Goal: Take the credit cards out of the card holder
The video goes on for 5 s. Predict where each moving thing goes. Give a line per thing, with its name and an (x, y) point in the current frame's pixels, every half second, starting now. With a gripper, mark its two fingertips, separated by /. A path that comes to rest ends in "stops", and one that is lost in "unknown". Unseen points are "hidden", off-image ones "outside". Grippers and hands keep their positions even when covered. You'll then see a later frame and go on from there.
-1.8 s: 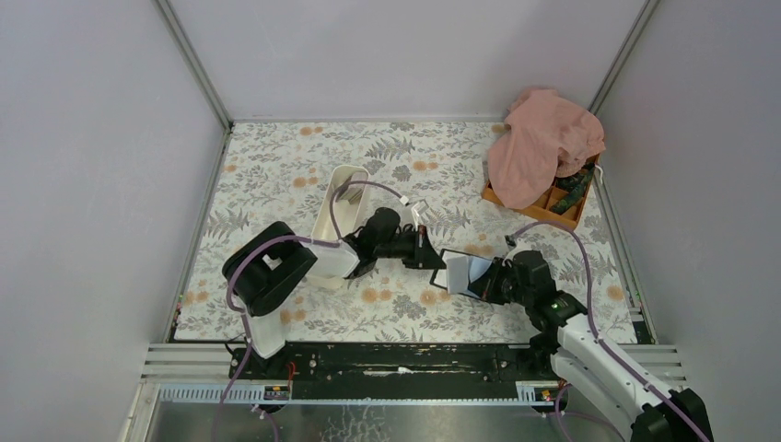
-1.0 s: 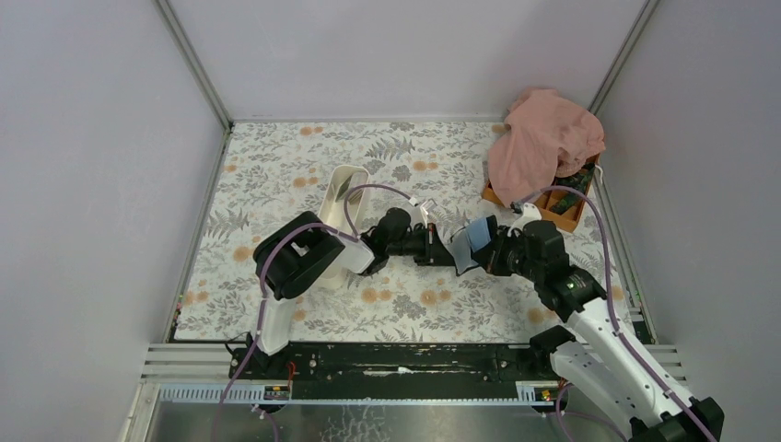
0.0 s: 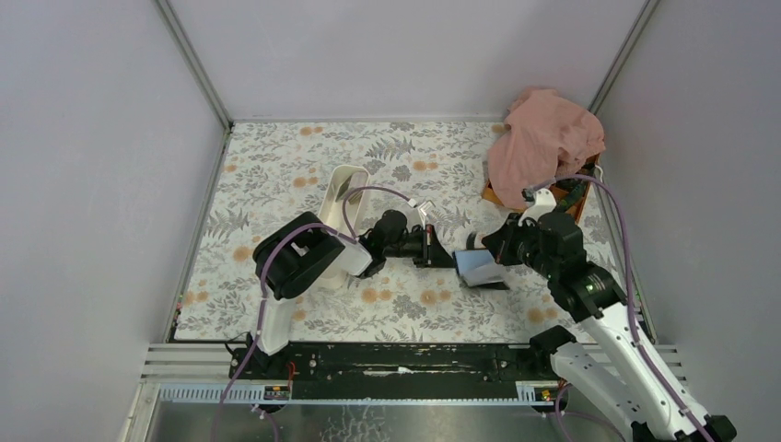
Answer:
black card holder with clear sleeves: (480, 269) (480, 276) (481, 281) (479, 279) (446, 278) (439, 278) (435, 273) stops
robot's left gripper: (457, 264)/(457, 264) (454, 265)/(454, 265) (446, 257)/(447, 257) (439, 257)/(440, 258) (433, 260)/(435, 261) (422, 265)/(423, 266) (408, 266)/(408, 266) (401, 267)/(401, 267) (424, 260)/(424, 260) (423, 265)/(423, 265) (417, 275)/(417, 275)
robot's right gripper: (485, 240)/(485, 240) (480, 246)/(485, 247) (469, 265)/(495, 269) (471, 274)/(498, 283) (426, 286)/(448, 290) (461, 281)/(466, 282) (433, 305)/(433, 305) (426, 281)/(426, 281) (445, 270)/(451, 270) (441, 272)/(445, 272) (438, 273)/(443, 273)

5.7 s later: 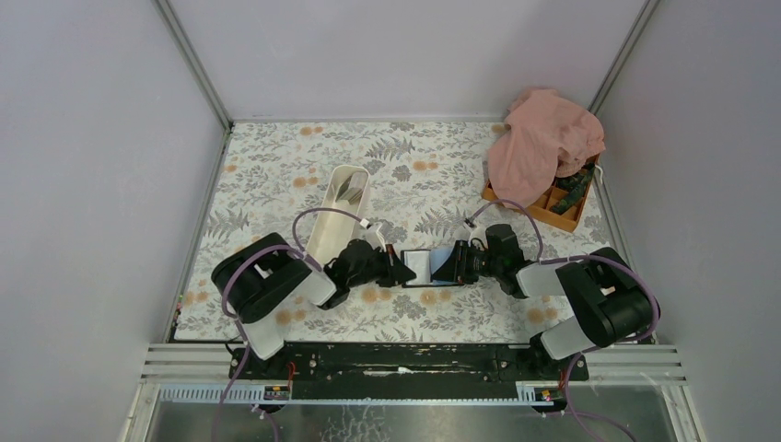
robot's right gripper: (433, 276)/(437, 276) (433, 277)/(437, 277) (433, 277)/(437, 277) (432, 278)/(435, 278) (434, 277)/(438, 278) (426, 273)/(440, 273) (423, 273)/(435, 274) (420, 272)/(429, 274) (412, 265)/(418, 268) (411, 265)/(417, 267) (420, 266)/(426, 268)

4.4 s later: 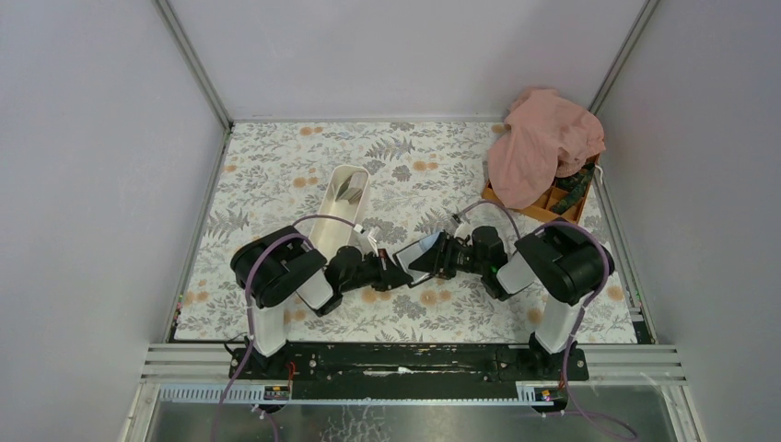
black card holder with clear sleeves: (426, 258) (428, 260) (431, 263) (433, 265) (435, 263) (436, 263) (437, 263) (438, 264) (439, 264) (450, 263) (454, 264)
robot's left gripper: (412, 277)/(412, 277) (410, 276)/(410, 276) (416, 270)/(416, 270) (424, 264)/(424, 264) (419, 268)/(419, 268) (418, 268)/(418, 268) (418, 269)/(418, 269) (424, 273)/(424, 273) (424, 272)/(424, 272) (427, 263)/(427, 263) (437, 272)/(437, 272)
robot's right gripper: (410, 266)/(416, 269) (419, 265)/(425, 267) (423, 267)/(429, 269) (423, 269)/(430, 271) (429, 265)/(436, 267) (435, 263)/(441, 265) (435, 266)/(440, 268) (435, 268)/(437, 269) (436, 268)/(436, 268) (448, 267)/(448, 267) (449, 273)/(449, 273)

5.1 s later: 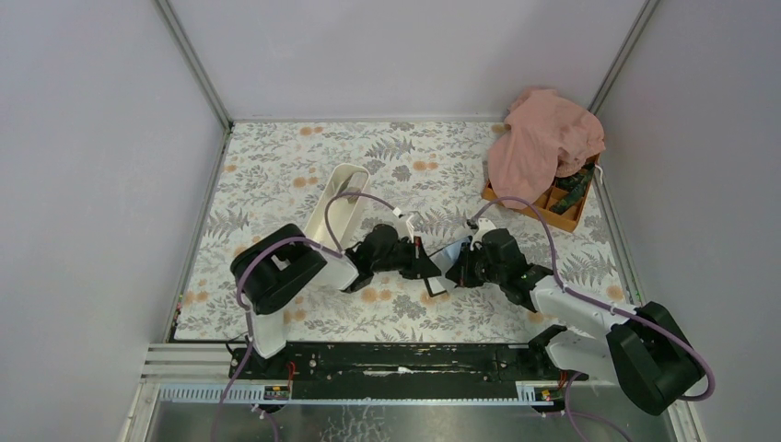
black card holder with clear sleeves: (454, 265) (455, 267) (456, 268) (457, 270) (457, 271) (458, 272) (464, 272) stops
robot's left gripper: (441, 273)/(441, 273) (441, 280)/(441, 280) (442, 278)/(442, 278) (432, 277)/(432, 277) (429, 284)/(429, 284) (448, 288)/(448, 288) (450, 288)/(450, 288) (447, 282)/(447, 282) stops
robot's right gripper: (448, 274)/(448, 274) (442, 273)/(454, 272) (451, 274)/(455, 275) (440, 275)/(448, 277) (443, 270)/(452, 271) (443, 275)/(452, 277) (445, 275)/(461, 277) (453, 278)/(469, 280) (464, 282)/(473, 284) (468, 283)/(473, 284) (473, 284)/(477, 285)

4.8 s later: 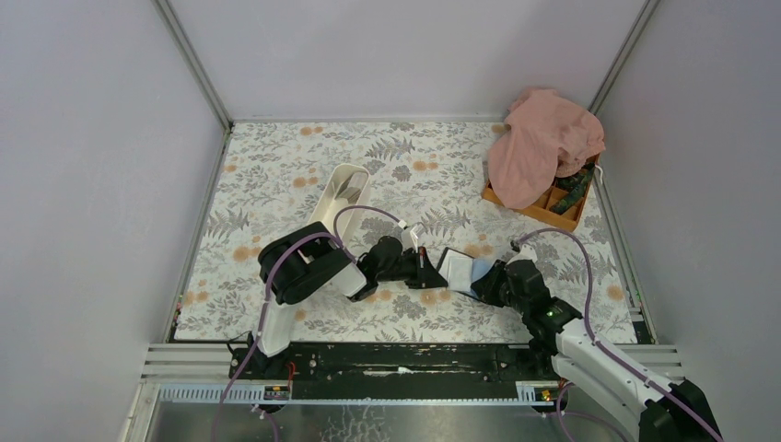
black card holder with clear sleeves: (467, 274) (467, 274) (467, 273) (467, 273) (467, 272) (469, 271) (470, 260) (466, 255) (464, 254) (457, 256) (458, 251)
robot's left gripper: (446, 282)/(446, 282) (446, 282)/(446, 282) (446, 282)/(446, 282) (446, 281)/(446, 281) (445, 281)/(445, 281) (447, 279)/(447, 279) (448, 275)/(448, 275) (440, 271)/(440, 271) (434, 262)/(434, 262) stops
robot's right gripper: (473, 284)/(476, 285) (473, 283)/(477, 284) (469, 284)/(473, 285) (464, 285)/(468, 286) (466, 284)/(466, 284) (470, 278)/(470, 278) (477, 271)/(477, 271) (474, 273)/(474, 273) (472, 270)/(472, 270) (464, 271)/(464, 271) (465, 266)/(465, 266)

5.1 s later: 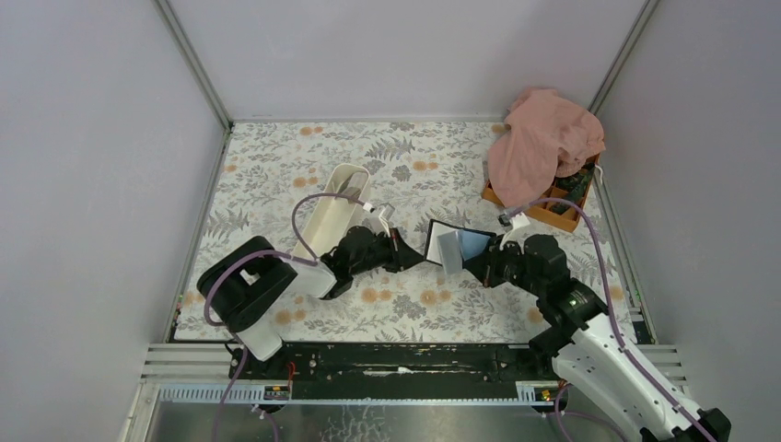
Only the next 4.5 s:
black card holder with clear sleeves: (460, 249) (449, 254) (442, 253) (439, 250) stops
robot's left gripper: (423, 257)/(424, 257) (414, 257)/(415, 257) (412, 253)/(413, 253) (409, 255)/(417, 258) (410, 256)/(416, 258) (397, 253)/(408, 255) (392, 249)/(406, 254) (403, 257)/(416, 263) (415, 265)/(426, 270) (421, 265)/(424, 267)
robot's right gripper: (465, 263)/(465, 263) (456, 271)/(456, 271) (443, 271)/(443, 271) stops

